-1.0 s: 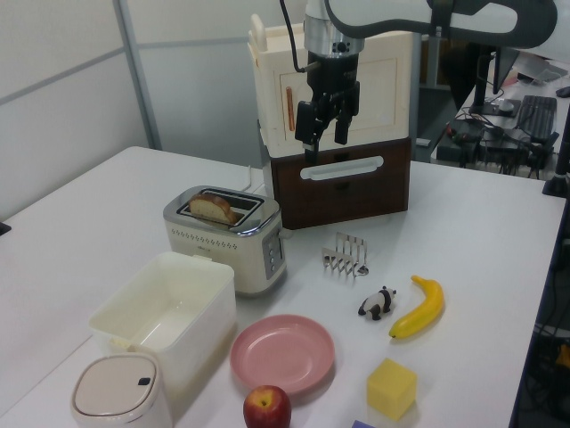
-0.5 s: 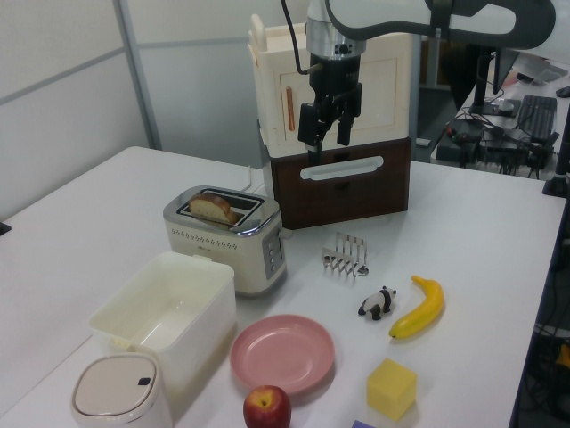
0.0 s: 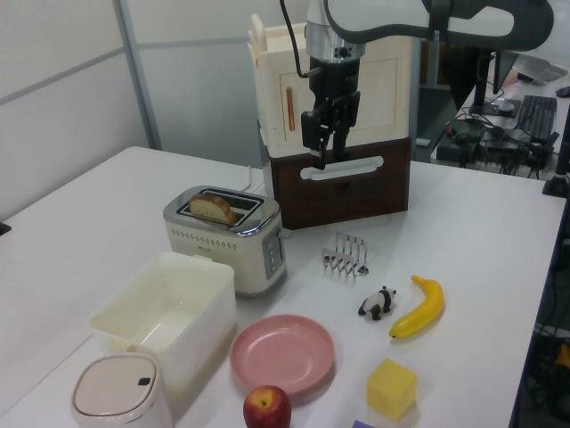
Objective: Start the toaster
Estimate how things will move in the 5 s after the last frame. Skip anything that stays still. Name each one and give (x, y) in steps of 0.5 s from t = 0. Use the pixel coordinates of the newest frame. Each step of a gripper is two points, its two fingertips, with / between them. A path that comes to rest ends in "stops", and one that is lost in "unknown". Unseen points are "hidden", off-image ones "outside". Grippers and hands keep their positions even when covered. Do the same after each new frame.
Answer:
toaster lever: (286, 234) (286, 234) (286, 234) (286, 234) (286, 234) (286, 234) (286, 234) (286, 240) (288, 252) stops
slice of bread: (213, 211) (213, 211) (213, 211) (213, 211) (213, 211) (213, 211) (213, 212) (214, 215) (217, 224) stops
gripper: (338, 154)/(319, 167) (320, 170)/(319, 170) (307, 178)/(307, 178) (301, 205)/(301, 205) (296, 221)/(296, 221) (292, 227)/(292, 227) (285, 230)/(285, 231) (285, 234)/(285, 234) (287, 250)/(287, 250) (287, 252)/(287, 252) (286, 247)/(286, 247)

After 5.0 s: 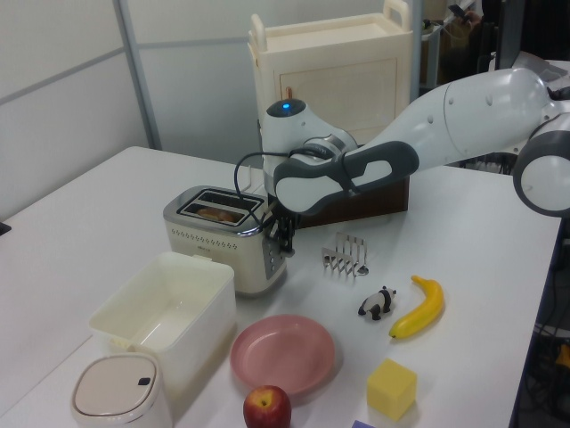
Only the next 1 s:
toaster lever: (288, 252) (286, 236) (286, 234)
slice of bread: (216, 225) (213, 213) (213, 211)
gripper: (287, 249)/(286, 249) (296, 207)/(296, 207) (311, 161)/(310, 162)

